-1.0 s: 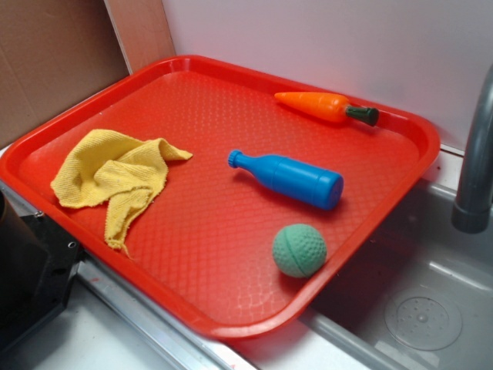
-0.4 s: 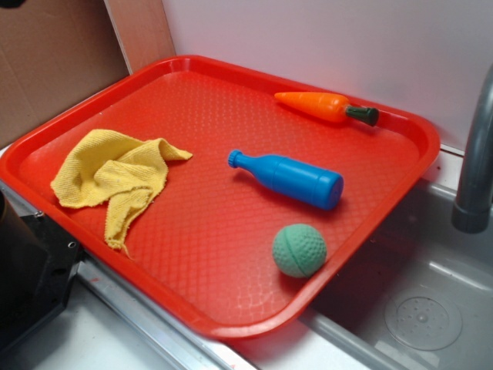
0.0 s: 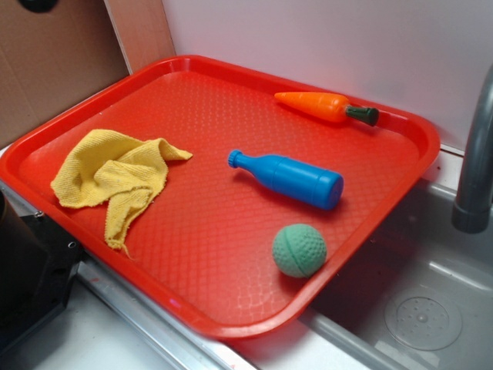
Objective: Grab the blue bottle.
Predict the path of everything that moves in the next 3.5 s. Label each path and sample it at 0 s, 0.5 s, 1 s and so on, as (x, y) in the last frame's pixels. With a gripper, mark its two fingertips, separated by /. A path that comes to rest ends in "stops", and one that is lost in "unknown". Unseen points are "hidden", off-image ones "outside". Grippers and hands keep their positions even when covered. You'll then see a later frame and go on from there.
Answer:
blue plastic bottle: (290, 179) (290, 179) (290, 179) (292, 181) (296, 183) (255, 155) (186, 79) (115, 31)
robot's right gripper: outside/(59, 9) (179, 22)/(162, 49) (265, 80)/(234, 115) (299, 147)/(258, 185) (311, 188)/(280, 222) (285, 174)/(262, 204) (199, 93)/(200, 116) (103, 40)/(131, 46)

